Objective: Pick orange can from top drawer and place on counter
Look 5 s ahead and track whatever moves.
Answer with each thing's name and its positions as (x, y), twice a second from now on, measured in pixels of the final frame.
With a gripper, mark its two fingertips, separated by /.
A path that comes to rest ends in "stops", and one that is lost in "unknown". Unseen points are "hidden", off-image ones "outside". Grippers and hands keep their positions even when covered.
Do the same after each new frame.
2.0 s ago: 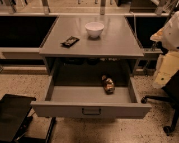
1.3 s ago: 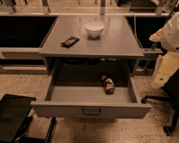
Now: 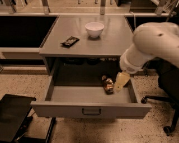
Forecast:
robot gripper: (116, 91)/(121, 59) (112, 90)/(117, 59) (111, 89)/(117, 60) (111, 89)/(119, 61) (112, 88)/(121, 62) (109, 87)/(123, 63) (105, 85)/(123, 64) (100, 85)/(119, 64) (95, 84)/(115, 64) (91, 82)/(112, 61) (94, 83)/(114, 64)

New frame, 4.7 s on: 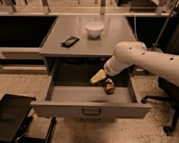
orange can: (108, 84) (108, 84) (108, 84) (108, 84) (108, 84) (108, 84) (108, 84) (107, 83) (110, 75) (112, 67) (113, 67)
robot gripper: (91, 82)/(112, 61) (95, 83)/(115, 66) (96, 84)/(116, 69) (96, 86)/(116, 72) (95, 87)/(116, 73) (96, 88)/(115, 75) (100, 87)/(113, 78) (102, 86)/(111, 80) (105, 78)/(114, 71) (107, 70)/(117, 64) (107, 69)/(117, 63)

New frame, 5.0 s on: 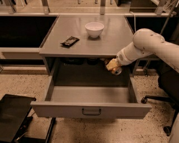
orange can: (113, 67) (115, 66) (118, 66) (120, 67) (124, 70) (128, 73) (130, 64) (128, 48) (122, 39) (118, 38) (117, 40)
robot gripper: (107, 69)/(117, 63) (110, 68)/(119, 62) (112, 67)/(120, 61) (114, 67)/(123, 62) (118, 71)/(126, 65) (122, 74)/(130, 67) (123, 66)/(132, 59) (121, 50)/(130, 43) (115, 41)/(125, 35) (112, 40)/(121, 34) (112, 41)/(121, 35)

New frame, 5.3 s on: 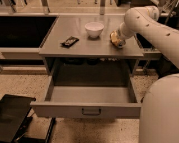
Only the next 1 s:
robot gripper: (112, 41)/(121, 35) (108, 42)/(123, 33) (104, 42)/(125, 30)

